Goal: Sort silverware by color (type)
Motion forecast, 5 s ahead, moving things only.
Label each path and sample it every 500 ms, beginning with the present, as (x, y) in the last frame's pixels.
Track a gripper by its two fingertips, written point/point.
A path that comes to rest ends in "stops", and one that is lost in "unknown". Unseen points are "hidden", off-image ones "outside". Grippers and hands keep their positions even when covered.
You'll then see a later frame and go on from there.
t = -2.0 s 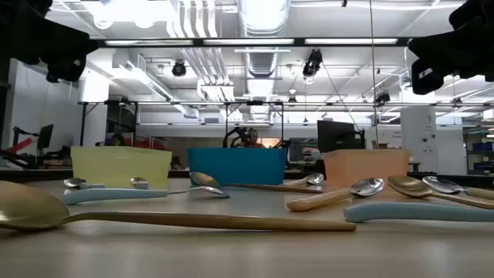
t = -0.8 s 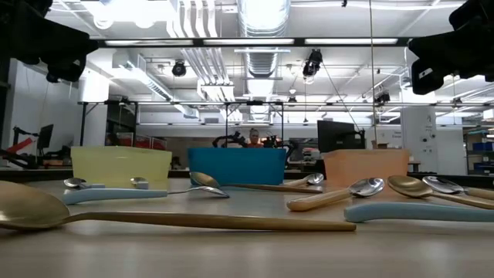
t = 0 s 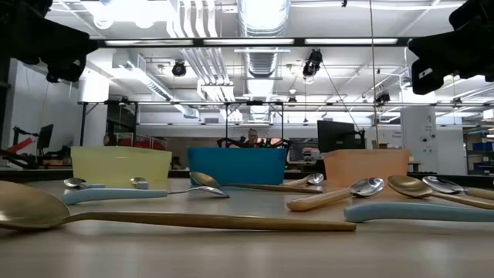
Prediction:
robot's left gripper: (97, 45)/(90, 40) (96, 45)/(90, 40) (97, 41)/(90, 37) outside outside outside outside outside outside outside outside
robot's right gripper: (408, 64)/(408, 64) (408, 64)/(408, 64) (408, 62)/(408, 62) (383, 62)/(383, 62) (369, 64)/(369, 64) (347, 34)/(347, 35) (321, 25)/(321, 26) (357, 81)/(357, 82) (396, 95)/(396, 96) (368, 79)/(368, 79) (338, 65)/(338, 66)

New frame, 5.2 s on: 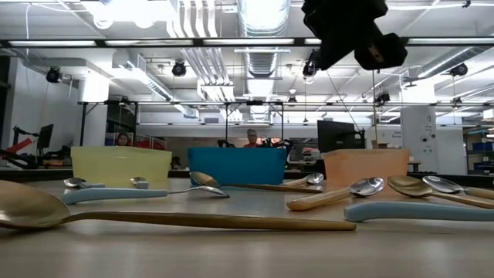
blue-handled spoon: (434, 212) (434, 212) (434, 212) (434, 212) (434, 212) (434, 212) (434, 212) (434, 212) (434, 212) (437, 196) (439, 181)
robot's right gripper: (320, 69)/(320, 69) (283, 48)/(284, 49) (250, 68)/(250, 68) (313, 96)/(314, 96) (418, 96)/(418, 97) (384, 87)/(380, 106) (411, 177)/(398, 180) (394, 184)/(383, 184) (399, 225)/(388, 218) (400, 233)/(395, 229) (396, 209)/(393, 209)

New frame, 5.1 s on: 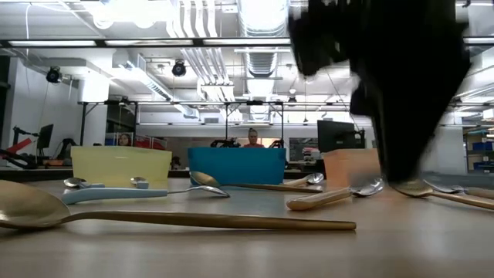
blue-handled spoon: (440, 178) (394, 138) (349, 99) (316, 75) (334, 111) (343, 136) (340, 144) (326, 120) (276, 118) (241, 125) (240, 135)
robot's right gripper: (390, 173)/(388, 174) (295, 12)/(295, 17) outside (316, 57)/(319, 58) (337, 96)/(339, 96) (340, 124)/(343, 124) (341, 127)/(345, 127) (328, 103)/(331, 103) (261, 83)/(264, 84) (238, 100)/(241, 100) (242, 108)/(245, 108)

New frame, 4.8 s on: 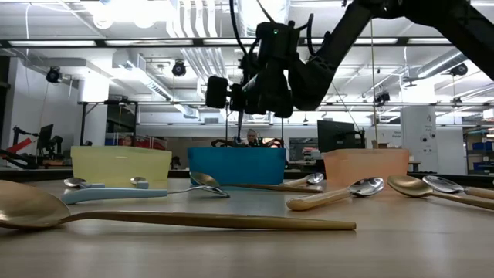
blue-handled spoon: (239, 131) (241, 140) (241, 143) (241, 146) (241, 148) (241, 148) (240, 148) (239, 149) (236, 152) (232, 156) hidden
robot's right gripper: (241, 104)/(244, 105) (241, 114)/(245, 115) (240, 119)/(244, 119) (240, 126)/(244, 126) (240, 127)/(244, 127) (239, 128)/(243, 128) (237, 130)/(242, 131) (236, 131)/(240, 131) (232, 131)/(237, 131) (228, 137)/(238, 137) (224, 126)/(240, 127)

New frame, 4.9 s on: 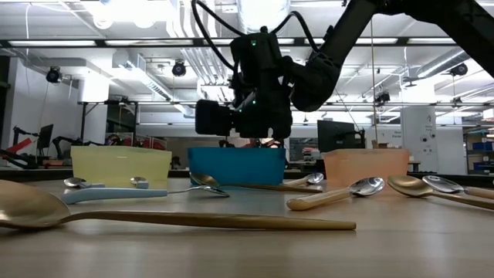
robot's right gripper: (225, 129)/(240, 131) (230, 56)/(243, 57) (286, 55)/(289, 58) (387, 102)/(390, 102) (462, 133)/(464, 132) outside (475, 174)/(492, 172) (468, 187)/outside (460, 195)/(485, 193) (463, 202)/(476, 202) (465, 202)/(470, 202)

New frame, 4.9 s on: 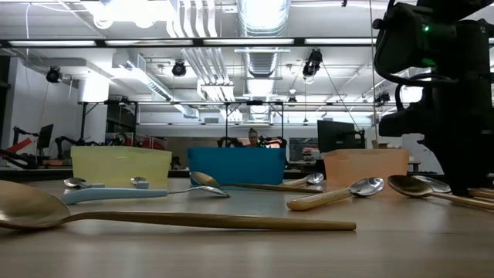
silver spoon with wooden handle: (458, 190) (454, 155) (443, 111) (426, 83) (400, 94) (375, 106) (370, 132) (367, 143) (366, 148) (364, 153) hidden
robot's right gripper: (465, 202)/(470, 202) (461, 175)/(465, 175) (430, 110)/(433, 110) (390, 89)/(393, 90) (351, 101)/(353, 102) (363, 115)/(365, 115) (361, 139)/(363, 140) (359, 150)/(361, 150) (359, 156)/(360, 156) (354, 158)/(356, 158) (357, 161)/(359, 161)

